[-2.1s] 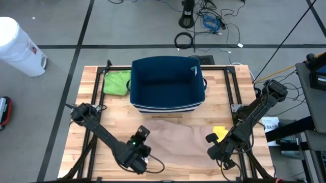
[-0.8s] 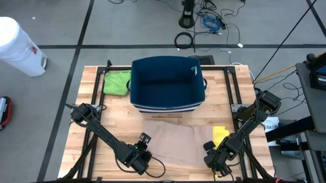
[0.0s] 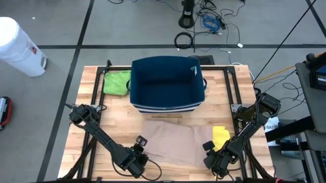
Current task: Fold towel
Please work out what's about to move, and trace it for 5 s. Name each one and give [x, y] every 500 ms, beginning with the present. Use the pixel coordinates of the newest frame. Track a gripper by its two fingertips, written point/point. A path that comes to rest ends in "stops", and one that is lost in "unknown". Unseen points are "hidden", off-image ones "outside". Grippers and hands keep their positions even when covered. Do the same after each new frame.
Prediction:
robot's left gripper: [142, 148]/[141, 150] [137, 148]/[136, 150] [135, 146]/[134, 147] [150, 149]/[150, 151] [162, 155]/[161, 157] [163, 155]/[161, 159] [163, 152]/[161, 156] [162, 154]/[161, 157] [163, 152]/[162, 156] [162, 156]/[162, 156] [161, 164]/[161, 164]

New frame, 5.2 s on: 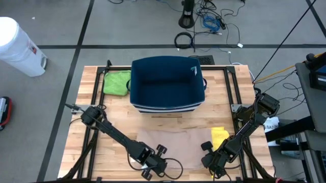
pink towel: [174, 149] [173, 149] [173, 149] [173, 147] [172, 143] [171, 140] [170, 138] [169, 137] [168, 137] [171, 137] [165, 139]
robot's left gripper: [162, 166]/[162, 166] [161, 167]/[161, 167] [162, 165]/[161, 167] [162, 165]/[160, 168] [160, 161]/[159, 164] [155, 149]/[154, 152] [146, 127]/[145, 130] [156, 129]/[155, 131] [168, 139]/[167, 143] [174, 147]/[172, 150] [160, 150]/[159, 153]
robot's right gripper: [207, 162]/[207, 162] [207, 162]/[207, 162] [207, 162]/[207, 162] [211, 165]/[209, 163] [208, 166]/[205, 160] [193, 154]/[191, 149] [197, 157]/[194, 153] [200, 153]/[198, 148] [205, 153]/[203, 148] [215, 149]/[214, 144] [218, 146]/[217, 141]

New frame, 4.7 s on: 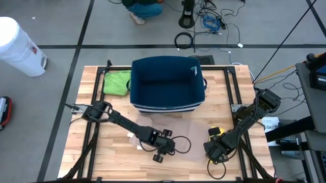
pink towel: [171, 138] [162, 139] [158, 140] [157, 140] [157, 140] [157, 140] [157, 140] [157, 140] [156, 142] [165, 149] [176, 148]
robot's left gripper: [170, 148]/[169, 151] [154, 148]/[153, 151] [150, 145]/[149, 148] [162, 147]/[161, 150] [176, 160]/[174, 163] [179, 162]/[176, 168] [180, 160]/[176, 168] [178, 163]/[176, 165] [179, 167]/[179, 167] [172, 175]/[172, 175] [166, 169]/[166, 169]
robot's right gripper: [216, 149]/[215, 144] [221, 145]/[219, 140] [225, 144]/[224, 140] [202, 152]/[200, 147] [193, 149]/[191, 144] [195, 143]/[193, 138] [195, 141]/[194, 137] [194, 140]/[194, 139] [192, 145]/[192, 145] [198, 154]/[198, 154] [215, 152]/[215, 152]

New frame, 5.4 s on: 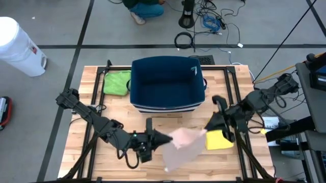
pink towel: [184, 147] [190, 120] [169, 142] [168, 147] [166, 149] stops
robot's left gripper: [173, 140]/[173, 140] [175, 120]/[175, 120] [163, 157]/[163, 157] [160, 161]/[160, 161] [155, 160]/[155, 160] [155, 153]/[155, 153] [153, 157]/[153, 157] [153, 158]/[151, 162] [151, 163]/[149, 168] [153, 165]/[151, 169] [153, 165]/[151, 170]
robot's right gripper: [205, 130]/[205, 130] [215, 119]/[215, 119] [204, 155]/[204, 155] [198, 165]/[198, 165] [189, 161]/[189, 161] [186, 153]/[186, 153] [185, 155]/[185, 155] [187, 162]/[185, 160] [187, 162]/[183, 158] stops

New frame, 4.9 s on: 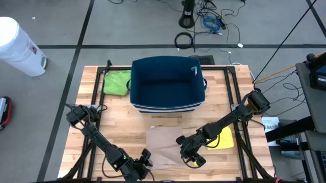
robot's left gripper: [153, 166]/[150, 171] [156, 161]/[154, 165] [155, 162]/[155, 163] [154, 164]/[153, 165] [157, 164]/[155, 170] [159, 161]/[158, 167] [158, 158]/[157, 163] [153, 150]/[153, 155] stops
robot's right gripper: [185, 163]/[182, 158] [185, 163]/[181, 158] [184, 162]/[181, 158] [182, 161]/[178, 157] [177, 161]/[174, 156] [173, 160]/[169, 155] [170, 162]/[166, 157] [160, 168]/[157, 163] [156, 163]/[153, 159] [155, 163]/[154, 160] [156, 165]/[155, 162]

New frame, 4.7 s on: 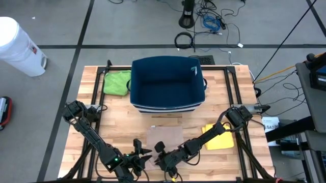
pink towel: [165, 148] [165, 148] [165, 148] [165, 148] [165, 148] [165, 148] [165, 148] [169, 149] [172, 150] stops
robot's left gripper: [152, 151]/[152, 156] [152, 151]/[152, 156] [152, 151]/[152, 156] [152, 151]/[152, 156] [152, 150]/[152, 155] [152, 153]/[152, 158] [153, 156]/[152, 161] [156, 151]/[155, 156] [157, 132]/[158, 137] [164, 130]/[164, 135] [164, 129]/[165, 133]
robot's right gripper: [155, 163]/[155, 161] [156, 164]/[155, 161] [154, 162]/[154, 162] [150, 167]/[150, 166] [153, 170]/[150, 164] [163, 157]/[160, 151] [176, 157]/[174, 151] [183, 158]/[181, 153] [185, 148]/[184, 143] [187, 141]/[189, 136] [180, 138]/[182, 132]

